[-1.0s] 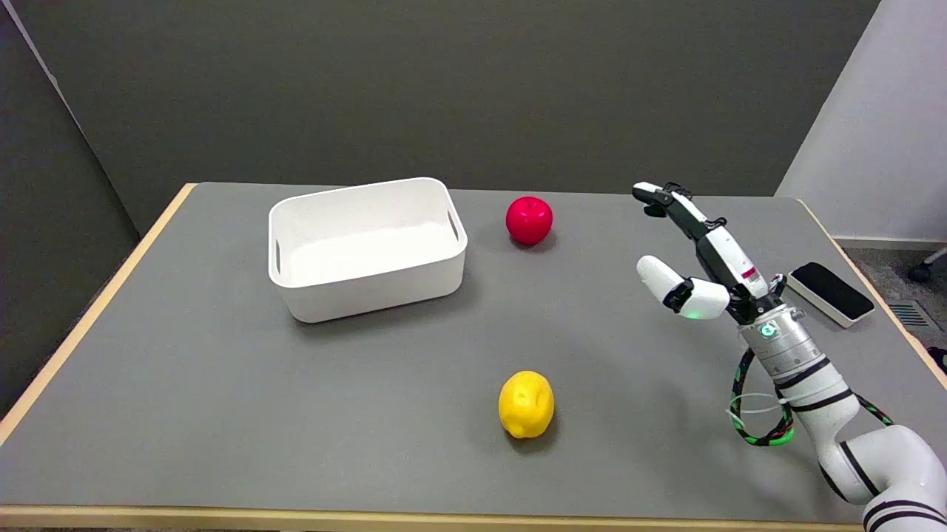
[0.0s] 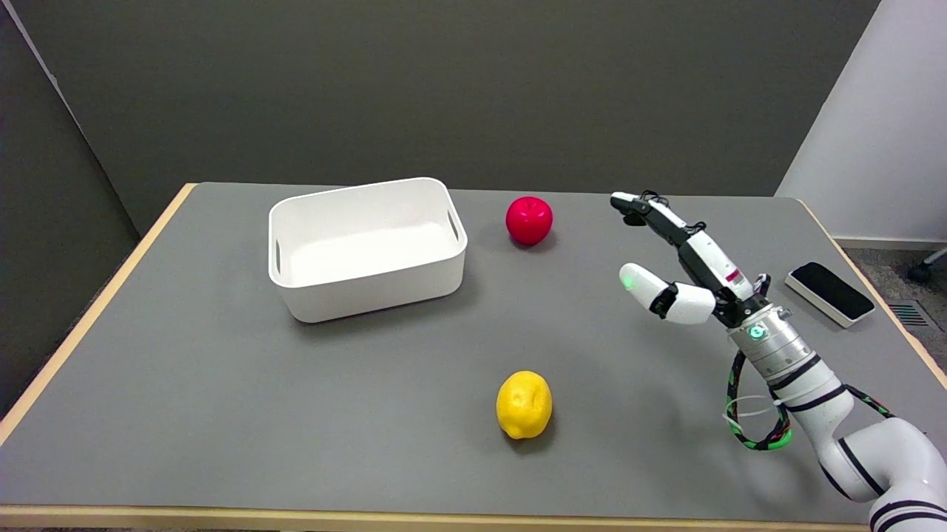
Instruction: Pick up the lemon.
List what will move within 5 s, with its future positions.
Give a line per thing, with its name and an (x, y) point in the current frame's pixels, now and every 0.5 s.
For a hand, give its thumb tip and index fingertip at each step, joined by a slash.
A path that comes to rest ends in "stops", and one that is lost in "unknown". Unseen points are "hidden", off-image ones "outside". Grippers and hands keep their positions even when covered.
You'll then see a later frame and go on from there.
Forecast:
white five-fingered robot hand: (624, 270)/(613, 199) (587, 331)/(565, 246) (555, 396)/(520, 297) (540, 477)/(487, 361) (532, 476)/(478, 365) (525, 455)/(475, 354) (519, 434)/(473, 344) (518, 421)/(477, 338) (518, 420)/(482, 339) (527, 434)/(489, 347) (532, 450)/(491, 365)

